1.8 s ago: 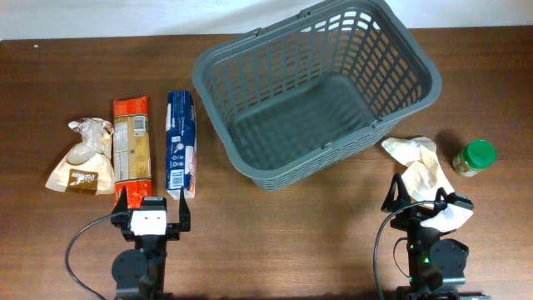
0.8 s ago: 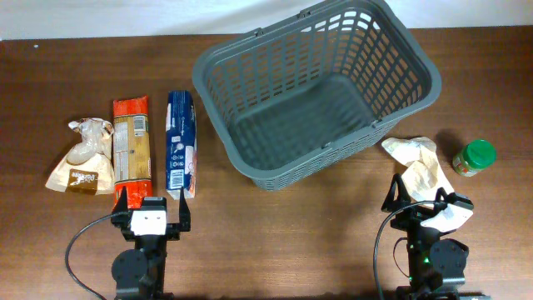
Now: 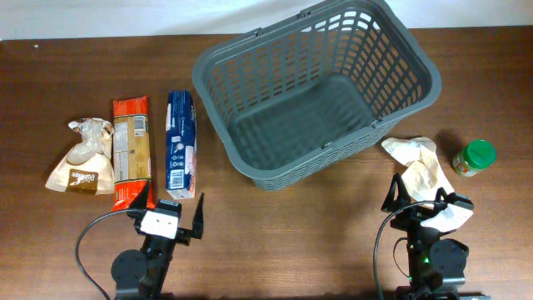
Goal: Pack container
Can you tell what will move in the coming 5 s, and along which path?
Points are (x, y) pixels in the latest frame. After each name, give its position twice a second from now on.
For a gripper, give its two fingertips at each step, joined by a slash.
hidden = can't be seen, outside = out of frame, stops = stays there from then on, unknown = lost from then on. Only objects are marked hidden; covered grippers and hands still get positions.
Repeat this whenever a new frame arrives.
robot's left gripper: (156, 184)/(200, 194) (154, 178)/(200, 192) (135, 114)/(186, 127) (116, 79)/(174, 94) (138, 85)/(163, 90) (206, 111)/(206, 111) (269, 155)/(270, 156) (290, 176)/(290, 176) (302, 185)/(302, 185) (295, 180)/(295, 180) (282, 168)/(282, 168)
robot's right gripper: (398, 176)/(435, 188) (399, 176)/(436, 187) (415, 166)/(466, 176) (434, 106)/(497, 109) (420, 80)/(458, 83) (434, 61)/(434, 61) (425, 56)/(425, 56) (411, 68)/(411, 68) (409, 78)/(409, 78) (405, 90)/(406, 90) (405, 104)/(405, 104)

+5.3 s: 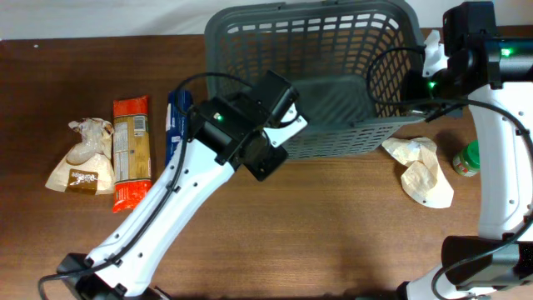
grey plastic basket: (315, 82) (320, 78) (320, 78) (321, 78) (311, 78) (286, 77) stops
blue tissue pack: (181, 144) (181, 144) (181, 144) (181, 144) (181, 144) (181, 144) (181, 144) (181, 144) (181, 144) (181, 144) (166, 121)
robot's left gripper: (263, 153)/(263, 153) (248, 142)/(248, 142) (167, 116)/(167, 116) (138, 119)/(138, 119) (141, 122)/(141, 122) (147, 130)/(147, 130) (147, 119)/(152, 119) (104, 121)/(145, 116) (136, 137)/(173, 135) (166, 149)/(198, 151) (183, 160)/(186, 160)
robot's right gripper: (403, 109)/(403, 109) (398, 103)/(398, 103) (451, 58)/(451, 58) (460, 53)/(460, 53) (419, 48)/(419, 48) (390, 43)/(391, 43) (516, 71)/(516, 71) outside stops

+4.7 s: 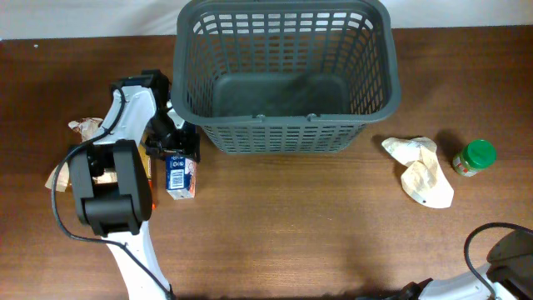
blue tissue pack: (181, 144) (156, 106) (132, 37) (300, 57) (277, 61) (273, 82) stops
robot's left gripper: (172, 157)/(199, 159) (163, 123)/(167, 123) (162, 14)/(167, 19) (281, 67)/(280, 72) (261, 61)/(261, 66) (267, 51)/(268, 92) outside/(129, 19) (114, 141)/(153, 134) (123, 160)/(159, 154) (115, 153)/(150, 149) (124, 156)/(154, 152)

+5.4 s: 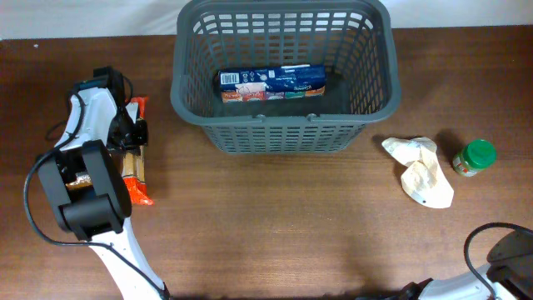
orange spaghetti packet: (134, 151) (212, 85) (290, 18) (282, 98) (280, 111) stops
robot's left gripper: (136, 154)/(137, 154) (110, 52)/(112, 52) (272, 29)/(272, 31) (278, 104)/(278, 106) (260, 56)/(282, 95) (61, 67)/(118, 73) (64, 152)/(108, 146) (70, 162)/(108, 155) (72, 158)/(109, 152) (80, 164)/(111, 159) (90, 164)/(101, 162)

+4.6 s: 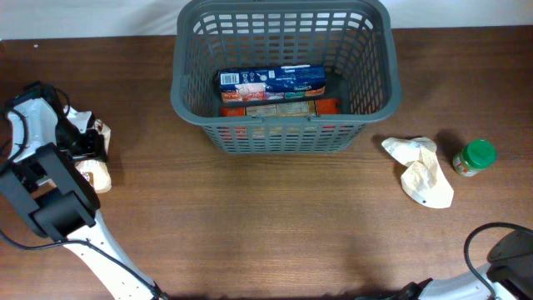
beige bag with brown label: (84, 157) (85, 155) (88, 153) (101, 126) (106, 115) (106, 115) (106, 115) (106, 116) (107, 124) (105, 139) (104, 142)
robot's left gripper: (83, 164)/(107, 160) (96, 163)/(96, 163) (99, 164)/(99, 164) (75, 102)/(75, 102) (107, 29)/(107, 29) (78, 101)/(111, 101) (89, 121)/(122, 119) (101, 134)/(126, 132) (114, 143)/(114, 143) (74, 92)/(74, 92) (49, 87)/(66, 86)

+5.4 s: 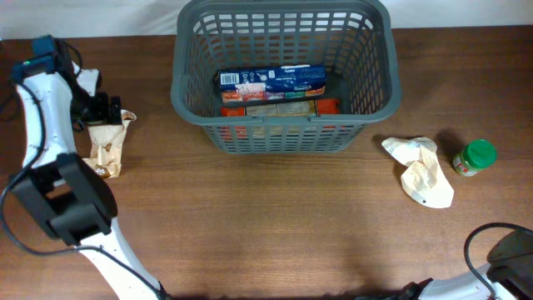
beige bag with brown label: (104, 142) (103, 142) (100, 146) (92, 127) (122, 66) (229, 52) (263, 72) (274, 97) (279, 108) stops
robot's left gripper: (81, 126)/(122, 123) (97, 136)/(134, 132) (116, 138)/(116, 138) (99, 111)/(99, 111) (113, 20)/(113, 20) (261, 20)/(261, 20) (288, 72)/(290, 105) (210, 10)/(249, 41) (83, 45)/(132, 41) (88, 50)/(136, 44) (88, 50)/(136, 44)
robot's right gripper: outside outside outside outside outside outside outside outside outside (518, 106)/outside (468, 141)/(500, 170)

